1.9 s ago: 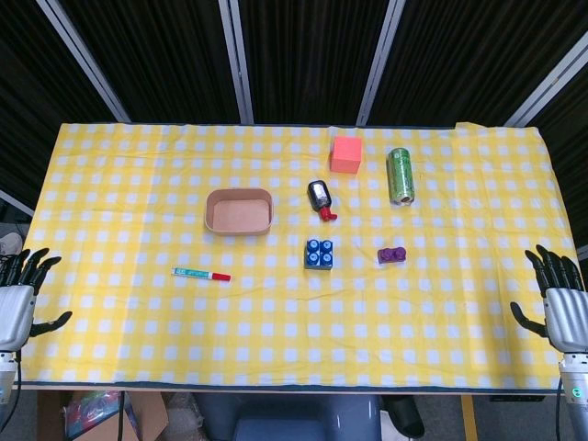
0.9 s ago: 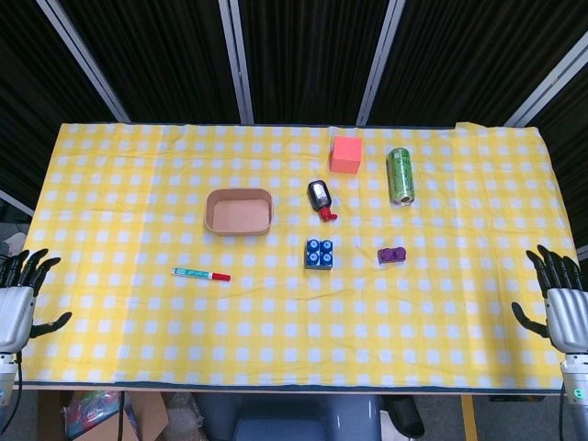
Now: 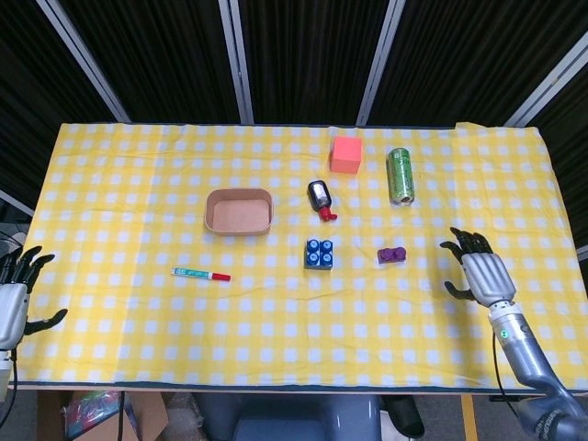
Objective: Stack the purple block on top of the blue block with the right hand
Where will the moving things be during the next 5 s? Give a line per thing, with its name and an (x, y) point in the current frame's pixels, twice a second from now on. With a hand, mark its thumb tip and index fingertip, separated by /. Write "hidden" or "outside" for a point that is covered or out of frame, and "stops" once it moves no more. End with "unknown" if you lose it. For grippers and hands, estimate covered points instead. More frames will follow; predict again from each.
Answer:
right robot hand: (446, 282)/(440, 244) (424, 277)/(418, 244) (406, 272)/(399, 243) (394, 268)/(387, 244) (391, 266)/(386, 246) (391, 266)/(386, 247) (391, 264)/(386, 247) (391, 264)/(387, 248) (389, 263)/(386, 249) (390, 262)/(387, 248) (384, 262)/(381, 248)

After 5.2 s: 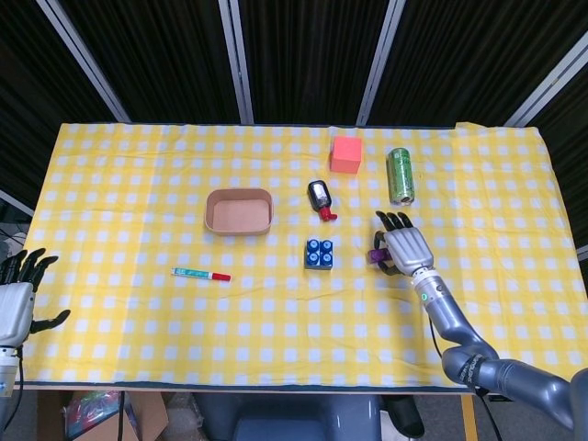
purple block: (381, 255) (365, 251) (345, 254) (333, 252) (322, 256) (318, 257) (323, 256) (329, 256) stops
left robot hand: (70, 311)/(58, 257) (67, 309)/(54, 255) (64, 303)/(50, 249) stops
right robot hand: (379, 262)/(377, 248) (362, 257)/(360, 243) (342, 260)/(340, 247) (331, 259)/(327, 244) (320, 263)/(316, 247) (315, 265)/(311, 249) (322, 264)/(318, 247) (328, 264)/(325, 247) (329, 266)/(327, 248) (332, 266)/(329, 248) (336, 267)/(331, 246)

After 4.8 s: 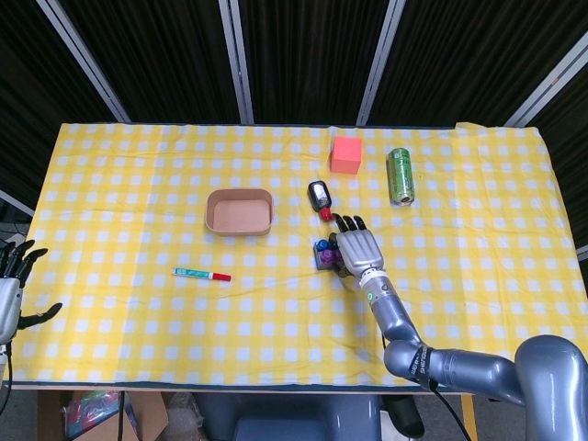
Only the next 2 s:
right robot hand: (334, 266)/(332, 247) (337, 269)/(330, 245) (349, 261)/(336, 230) (379, 275)/(369, 227) (434, 298)/(433, 244)

